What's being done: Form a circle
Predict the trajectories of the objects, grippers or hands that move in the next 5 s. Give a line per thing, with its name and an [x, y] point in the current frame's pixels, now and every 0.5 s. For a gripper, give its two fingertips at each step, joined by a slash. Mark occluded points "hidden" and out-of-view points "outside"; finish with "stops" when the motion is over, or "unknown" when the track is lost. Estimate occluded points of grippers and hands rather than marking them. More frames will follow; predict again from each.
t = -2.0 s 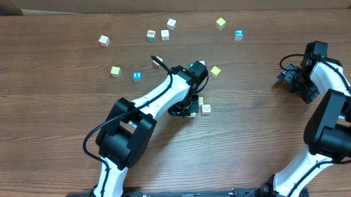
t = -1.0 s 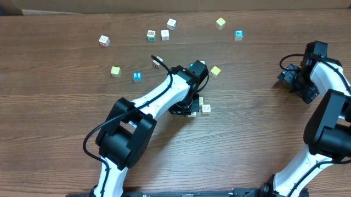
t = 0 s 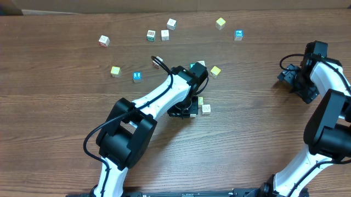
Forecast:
robot's left gripper: [183, 116]/[183, 116] [184, 114]/[184, 114] [180, 119]/[181, 119] [187, 118]/[188, 118] [191, 110]/[191, 111] [192, 123]/[192, 123] [195, 120]/[195, 120] [197, 118]/[197, 118] [193, 121]/[193, 121] [193, 119]/[193, 119] [194, 117]/[194, 117]

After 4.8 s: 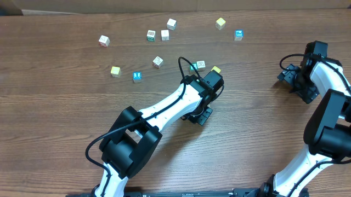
robot's left gripper: [194, 117]/[194, 117] [194, 117]/[194, 117] [192, 119]/[192, 119] [193, 117]/[193, 117] [193, 116]/[193, 116] [193, 115]/[193, 115] [185, 113]/[185, 113] [176, 105]/[176, 105] [179, 109]/[179, 109] [184, 107]/[184, 107] [184, 106]/[185, 106]

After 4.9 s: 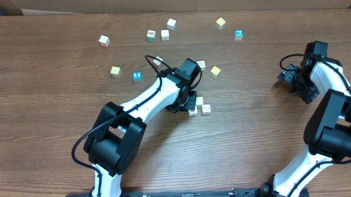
robot's left gripper: [184, 106]/[184, 106] [185, 106]/[185, 106] [185, 105]/[185, 105] [181, 108]/[181, 108] [180, 92]/[182, 92] [182, 95]/[191, 94] [186, 102]/[199, 101] [185, 104]/[198, 103] [186, 104]/[196, 103] [182, 97]/[183, 97] [153, 79]/[153, 79]

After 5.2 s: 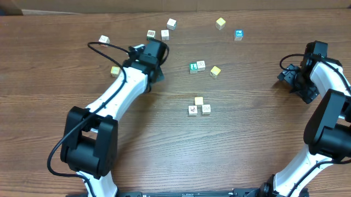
robot's left gripper: [144, 74]/[145, 74] [118, 75]/[130, 69] [114, 79]/[130, 72] [120, 77]/[132, 73] [122, 73]/[135, 68] [127, 73]/[143, 68] [128, 75]/[143, 70] [134, 74]/[139, 72] stops

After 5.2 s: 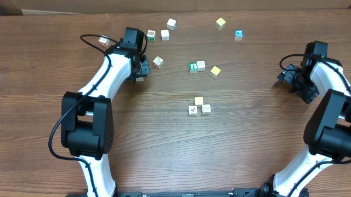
robot's left gripper: [132, 72]/[139, 70] [131, 72]/[140, 70] [133, 76]/[140, 75] [132, 76]/[141, 75] [132, 76]/[141, 75] [132, 76]/[141, 75] [132, 77]/[139, 76] [131, 75]/[139, 74] [132, 75]/[138, 74] [132, 76]/[138, 75] [147, 70]/[154, 70]

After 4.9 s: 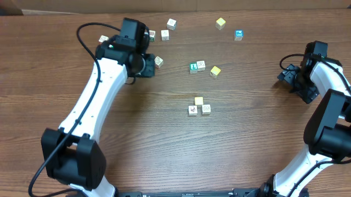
robot's left gripper: [140, 67]/[147, 67] [185, 87]/[192, 89] [201, 113]/[206, 117] [201, 115]/[205, 119] [202, 117]/[206, 121] [200, 117]/[206, 124] [202, 118]/[205, 122] [219, 114]/[219, 114] [220, 124]/[220, 124] [218, 126]/[218, 126] [214, 126]/[214, 126]

